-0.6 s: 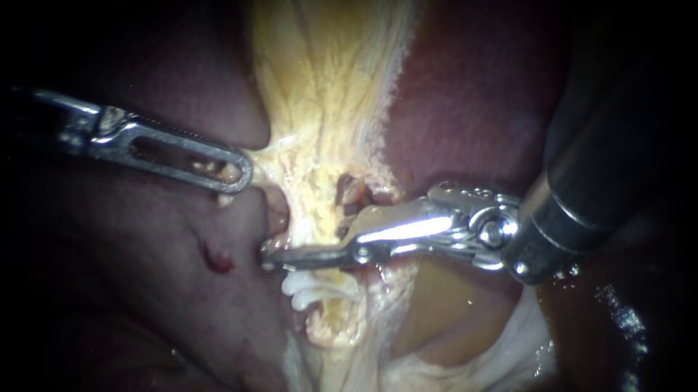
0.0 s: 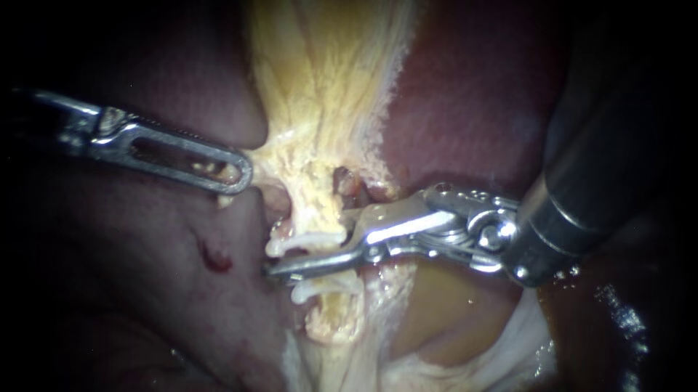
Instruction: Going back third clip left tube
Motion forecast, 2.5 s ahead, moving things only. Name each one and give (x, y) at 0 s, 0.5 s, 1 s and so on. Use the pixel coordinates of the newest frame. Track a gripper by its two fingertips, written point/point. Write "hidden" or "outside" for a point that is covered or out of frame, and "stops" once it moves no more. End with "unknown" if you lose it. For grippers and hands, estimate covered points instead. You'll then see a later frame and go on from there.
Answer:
white plastic clip: (306, 242) (306, 230) (298, 234) (301, 235) (312, 234) (327, 232)
yellow gallbladder with duct: (323, 120) (323, 119) (322, 120) (324, 120) (330, 121) (337, 120)
left gripper: (252, 174)/(246, 180) (254, 175)/(248, 181) (253, 175)/(248, 181) (258, 178)/(252, 183) (282, 182)/(276, 188) (324, 183)/(317, 189)
right gripper: (266, 273)/(290, 225) (302, 258)/(313, 202) (364, 255)/(363, 192) (414, 255)/(412, 189) (423, 255)/(420, 187) (429, 250)/(424, 180)

